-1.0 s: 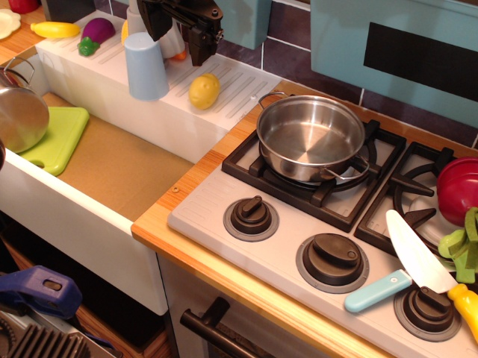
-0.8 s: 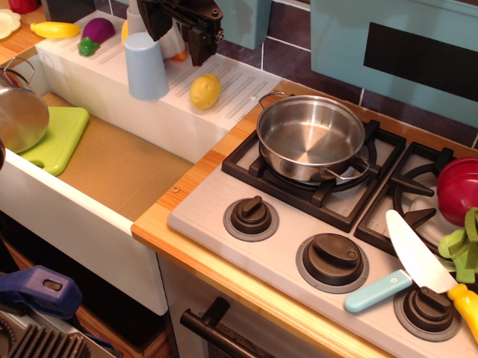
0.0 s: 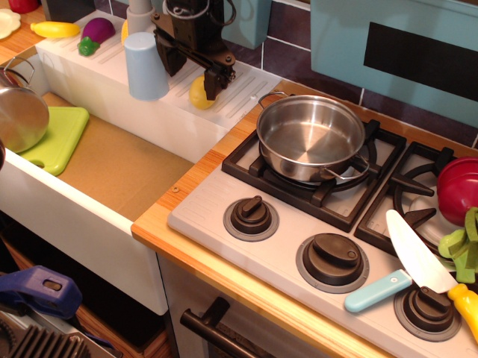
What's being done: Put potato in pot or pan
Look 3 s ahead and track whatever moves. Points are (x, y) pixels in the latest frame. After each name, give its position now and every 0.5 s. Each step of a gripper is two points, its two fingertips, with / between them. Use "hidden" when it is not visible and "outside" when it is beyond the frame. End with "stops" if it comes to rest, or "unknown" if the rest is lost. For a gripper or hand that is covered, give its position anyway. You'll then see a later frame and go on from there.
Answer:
yellow potato: (204, 91) (204, 91) (205, 91) (206, 70) (262, 33) (304, 42) (307, 60)
black robot gripper: (172, 75)/(211, 100) (181, 91)/(219, 114) (190, 92)/(220, 109) (190, 73)/(223, 89) (242, 40)/(282, 53) (281, 53)/(327, 60) (281, 71)/(332, 74)

